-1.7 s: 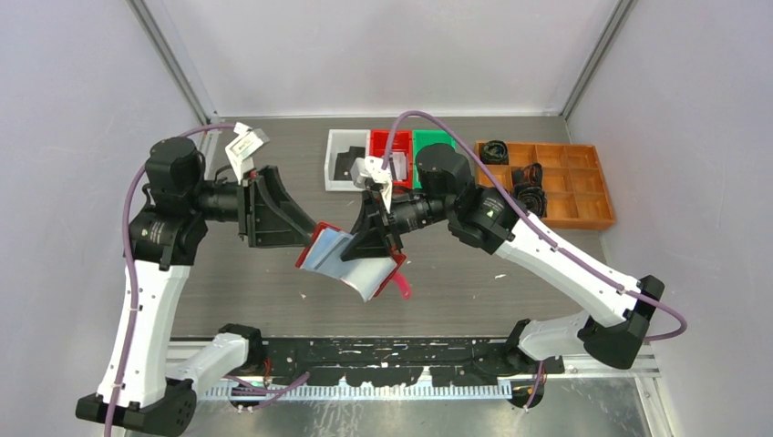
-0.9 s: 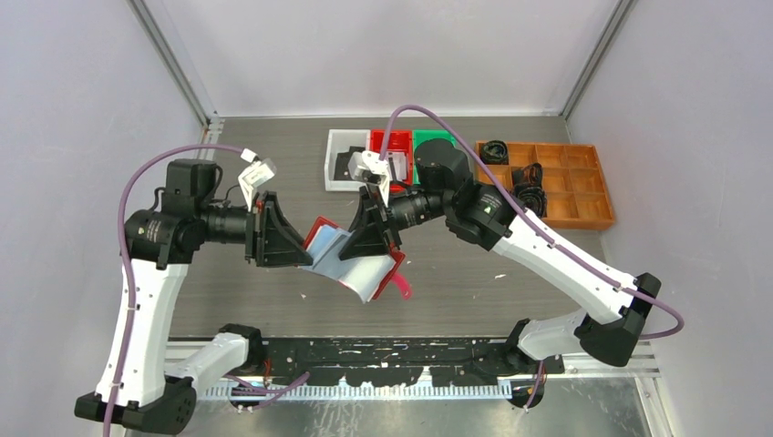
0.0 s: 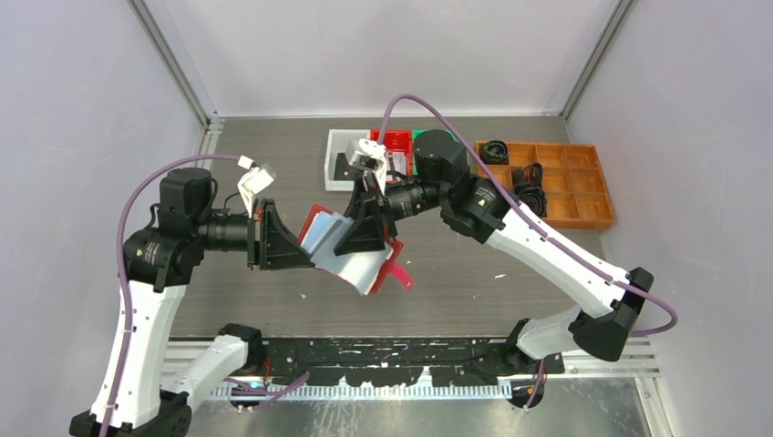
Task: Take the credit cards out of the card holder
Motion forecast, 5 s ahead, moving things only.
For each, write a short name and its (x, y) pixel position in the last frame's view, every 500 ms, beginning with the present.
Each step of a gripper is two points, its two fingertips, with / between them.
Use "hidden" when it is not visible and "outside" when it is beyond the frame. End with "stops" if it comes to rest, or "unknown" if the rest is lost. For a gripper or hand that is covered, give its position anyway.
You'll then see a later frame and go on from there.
red card holder with clear sleeves: (349, 249) (347, 240) (352, 239) (355, 244) (354, 250) (351, 256) (350, 256) (352, 259) (351, 269) (347, 274) (340, 267)
robot's right gripper: (333, 254)/(330, 241) (342, 262)/(331, 232) (355, 243)/(354, 213) (347, 238)/(346, 235) (347, 245)/(346, 242) (345, 254)/(344, 250) (331, 250)/(330, 243) (336, 247)/(336, 244) (331, 260)/(331, 256) (327, 267)/(326, 263) (329, 274)/(326, 258)

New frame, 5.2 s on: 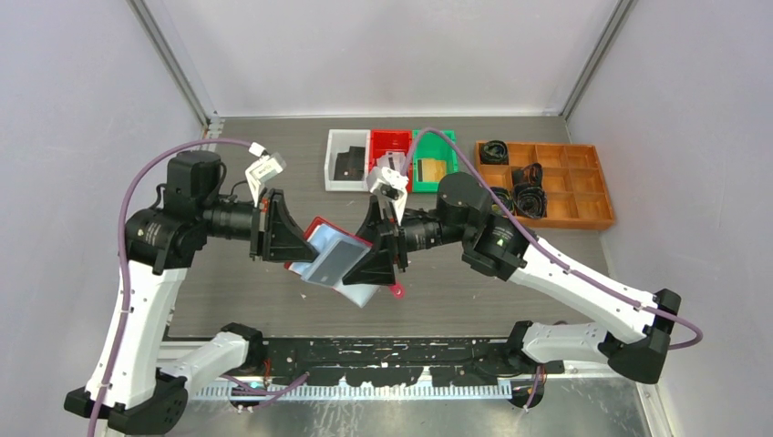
red card holder with clear sleeves: (336, 261) (335, 258) (333, 258) (332, 256) (332, 250) (331, 244) (332, 243) (333, 242) (334, 240) (330, 241) (328, 242)
silver credit card: hidden hidden (342, 270) (343, 268) (343, 260) (343, 253) (346, 251) (347, 251) (347, 249) (343, 250) (341, 248)
robot's left gripper: (321, 253)/(321, 255) (318, 245)/(319, 246) stops
robot's right gripper: (342, 280)/(339, 258) (344, 285)/(342, 266) (346, 283)/(344, 270) (355, 288)/(350, 274) (354, 282)/(352, 276) (352, 265)/(354, 261) (357, 263)/(359, 258) (359, 265)/(360, 261) (362, 261)/(363, 258) (352, 258)/(352, 256) (347, 261)/(348, 259)

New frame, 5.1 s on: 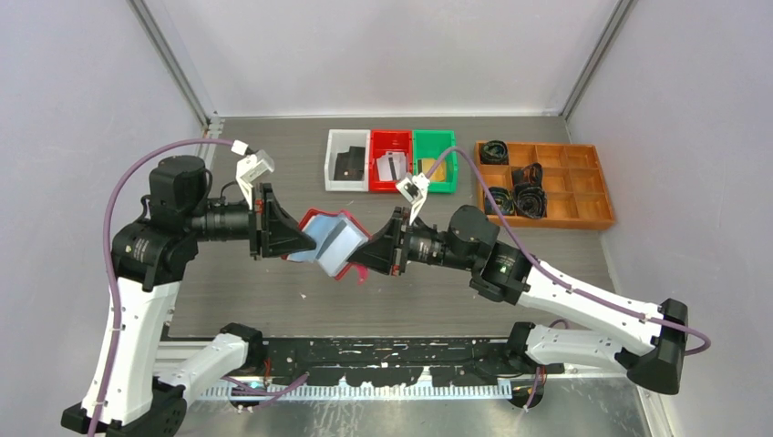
red card holder with clear sleeves: (327, 243) (317, 229) (305, 232) (298, 240) (296, 242) (295, 240) (294, 237) (296, 253) (305, 273) (313, 286) (320, 282)
silver credit card: (341, 247) hidden hidden hidden hidden hidden hidden (310, 260) (322, 277) (333, 289) (339, 287)
robot's left gripper: (316, 240)/(317, 243) (303, 232)/(318, 267) (292, 221)/(314, 258) (289, 225)/(309, 259) (295, 224)/(316, 257) (289, 227)/(309, 254) (267, 219)/(287, 238) (266, 222)/(292, 248) (277, 227)/(303, 264) (297, 250)/(308, 293) (301, 269)/(303, 279)
robot's right gripper: (347, 253)/(348, 251) (323, 239)/(326, 237) (309, 245)/(313, 244) (315, 251)/(319, 249) (315, 258)/(319, 256) (310, 253)/(314, 251) (313, 251)/(317, 249) (316, 267)/(319, 264) (338, 288)/(339, 285) (346, 298)/(347, 293) (350, 297)/(351, 292)

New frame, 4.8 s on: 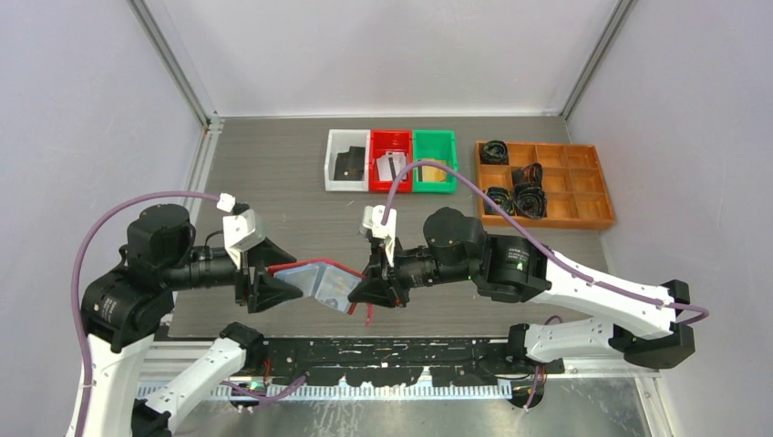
red card holder with clear sleeves: (316, 285) (324, 278) (332, 240) (333, 226) (333, 224) (332, 224) (333, 229) (329, 228) (325, 230) (322, 233) (318, 235)
silver credit card: (337, 289) (341, 285) (350, 243) (352, 227) (352, 224) (352, 224) (351, 233) (347, 235) (355, 221) (370, 196) (385, 172)
robot's left gripper: (298, 260)/(305, 288) (306, 275)/(307, 278) (317, 242)/(318, 244) (320, 228)/(321, 229) (321, 231)/(322, 232) (321, 229)/(322, 230) (322, 233)/(323, 235) (323, 232)/(324, 233) (322, 233)/(322, 233) (319, 229)/(320, 230) (312, 239)/(313, 240)
robot's right gripper: (349, 297)/(350, 293) (347, 296)/(351, 279) (391, 221)/(402, 207) (340, 245)/(344, 244) (337, 240)/(338, 239) (330, 238)/(330, 238) (338, 242)/(338, 242) (338, 247)/(339, 246) (333, 239)/(333, 238) (379, 218)/(379, 217) (394, 162)/(394, 162)

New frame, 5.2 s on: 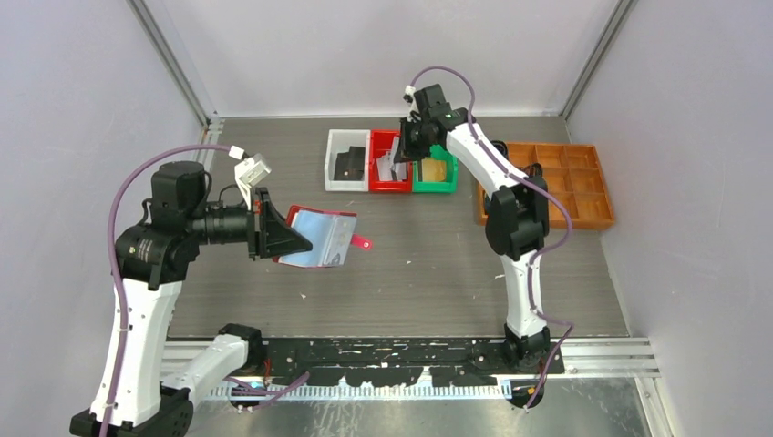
red card holder with clear sleeves: (316, 237) (316, 237) (318, 228) (321, 209) (326, 193) (330, 204) (333, 238) (331, 267) (329, 296) (324, 286) (332, 259)
robot's left gripper: (311, 241)/(312, 242) (310, 241)/(311, 243) (309, 241)/(310, 242) (315, 209)/(316, 210) (319, 194)/(319, 196) (317, 198)/(323, 210) (301, 218)/(315, 250) (313, 245)/(320, 273) (319, 257)/(320, 280) (322, 264)/(322, 266) (322, 233)/(323, 234)
robot's right gripper: (394, 162)/(395, 162) (386, 165)/(389, 165) (377, 156)/(396, 155) (377, 192)/(382, 193) (349, 219)/(345, 217) (346, 207)/(346, 207) (353, 244)/(354, 242) (347, 284)/(348, 282) (340, 291)/(341, 289) (329, 286)/(333, 272) (338, 236)/(339, 232)

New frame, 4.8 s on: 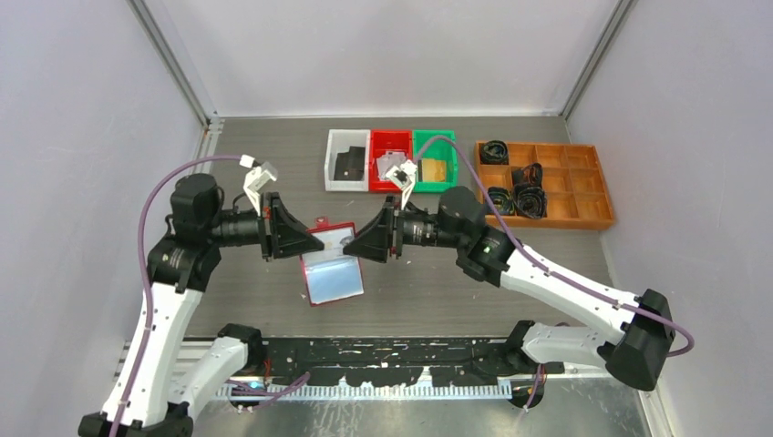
red card holder with clear sleeves: (331, 263) (335, 253) (343, 258) (347, 270) (349, 274) (348, 266) (349, 249) (345, 228) (342, 221) stops
robot's left gripper: (323, 241)/(324, 242) (323, 227)/(324, 229) (328, 241)/(326, 254) (323, 265)/(322, 269) (322, 266)/(318, 284) (322, 273)/(322, 275) (327, 252)/(327, 253) (329, 232)/(329, 233) (328, 228)/(328, 229) (325, 232)/(325, 233) (327, 241)/(325, 247)
robot's right gripper: (343, 249)/(347, 242) (335, 228)/(335, 227) (323, 237)/(324, 236) (322, 258)/(323, 257) (324, 262)/(325, 261) (318, 262)/(319, 256) (346, 206)/(359, 198) (357, 215)/(362, 214) (335, 236)/(340, 235) (333, 237)/(336, 235) (327, 228)/(328, 228)

